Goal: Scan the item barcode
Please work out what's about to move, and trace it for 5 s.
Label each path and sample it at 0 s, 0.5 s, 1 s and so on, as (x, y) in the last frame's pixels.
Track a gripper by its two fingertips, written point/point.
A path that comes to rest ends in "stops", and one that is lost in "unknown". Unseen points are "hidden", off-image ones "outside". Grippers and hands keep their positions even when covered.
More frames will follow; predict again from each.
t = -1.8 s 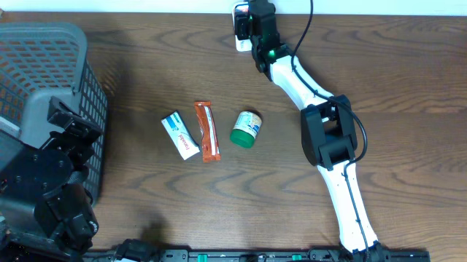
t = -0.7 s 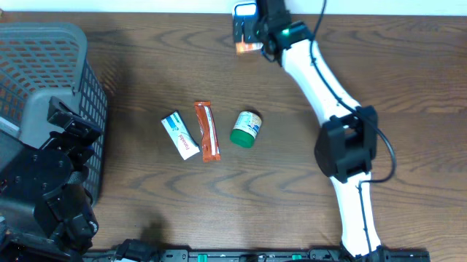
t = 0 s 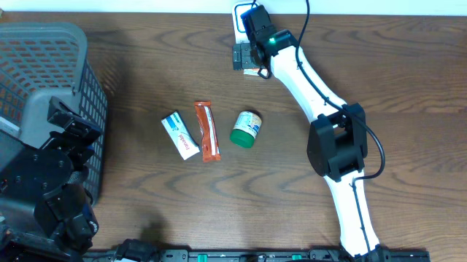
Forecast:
small orange and white pack: (255, 64) hidden (265, 48) hidden hidden hidden (242, 29) (251, 15) (271, 19) (365, 61) (441, 113)
robot's right gripper: (239, 58)/(271, 57) (243, 68)/(273, 72) (245, 65)/(269, 68) (253, 82)/(264, 83) (248, 46)/(258, 48) (225, 38)/(231, 45) (236, 23)/(237, 33) (248, 13)/(247, 24) (256, 16)/(259, 27) (371, 50)/(380, 59) (445, 124)/(457, 139)

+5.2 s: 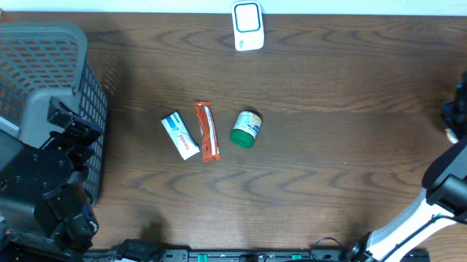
small orange and white pack: (456, 132) (447, 156) stops
white jar with green lid: (246, 129) (246, 129) (246, 129) (246, 129) (246, 129) (246, 129) (241, 136) (245, 135) (248, 130) (243, 138) (235, 147)
robot's right gripper: (459, 128)/outside (434, 63)/(458, 98) (263, 88)/(297, 104) (226, 120)/(258, 135) (228, 130)/(258, 145) (232, 136)/(253, 146) (225, 143)/(241, 152) (229, 136)/(244, 148) (234, 127)/(247, 142) (234, 133)/(247, 148) (220, 147)/(234, 161)

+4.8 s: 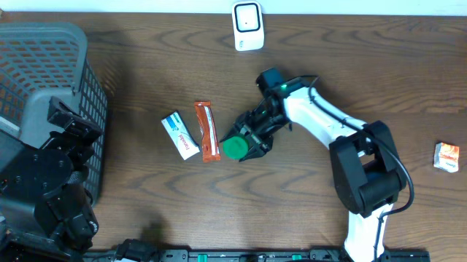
white jar with green lid: (237, 145) (231, 150) (225, 155) (222, 160) (221, 163) (221, 163) hidden hidden hidden hidden hidden
robot's right gripper: (222, 143)/(236, 158) (219, 153)/(233, 168) (220, 141)/(235, 161) (226, 133)/(240, 153) (231, 116)/(259, 128) (222, 161)/(250, 136) (212, 177)/(240, 151) (204, 175)/(239, 181) (201, 176)/(232, 185) (200, 173)/(230, 182) (203, 176)/(228, 184)

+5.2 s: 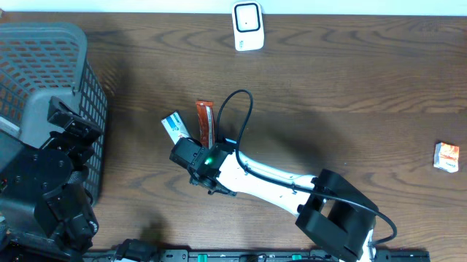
white jar with green lid: hidden hidden hidden (222, 166) (232, 160) (234, 151) (231, 146) stops
robot's right gripper: (204, 176)/(228, 184) (206, 178)/(227, 185) (206, 179)/(226, 186) (206, 178)/(226, 185) (218, 162)/(237, 172) (223, 149)/(242, 160) (216, 141)/(236, 152) (216, 136)/(249, 149) (220, 128)/(253, 141) (213, 133)/(245, 146) (214, 143)/(243, 155)

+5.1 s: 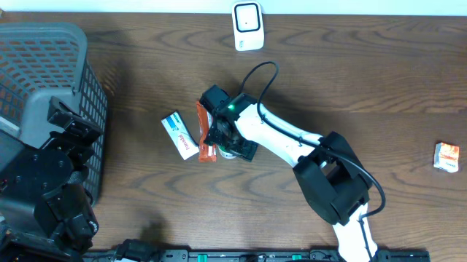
white jar with green lid: (230, 144) (233, 145) (238, 146) (238, 146) (238, 146) (237, 146) (237, 146) (248, 136) (262, 124) (247, 97) (252, 33)
robot's right gripper: (216, 145)/(241, 156) (220, 147)/(240, 155) (224, 155)/(256, 150) (218, 146)/(252, 147) (220, 143)/(254, 148) (226, 145)/(253, 150) (227, 148)/(248, 152) (227, 135)/(248, 140) (247, 124)/(266, 134) (231, 91)/(248, 98) (243, 26)/(261, 31)

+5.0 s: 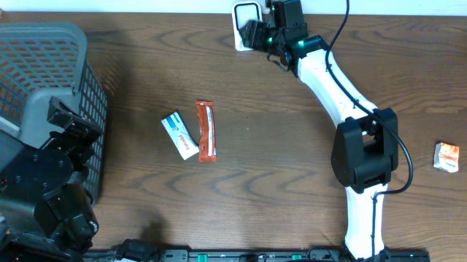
white jar with green lid: (252, 33) (253, 27) (255, 20) (311, 54) (367, 87) (422, 120) (432, 123) stops
robot's right gripper: (243, 26)/(261, 31) (244, 6)/(262, 9) (247, 21)/(265, 24) (357, 21)/(380, 33) (420, 76)/(439, 92) (413, 113)/(429, 128) (426, 112)/(451, 138) (424, 1)/(463, 27) (232, 94)/(268, 92) (194, 134)/(228, 129) (198, 142)/(226, 140)

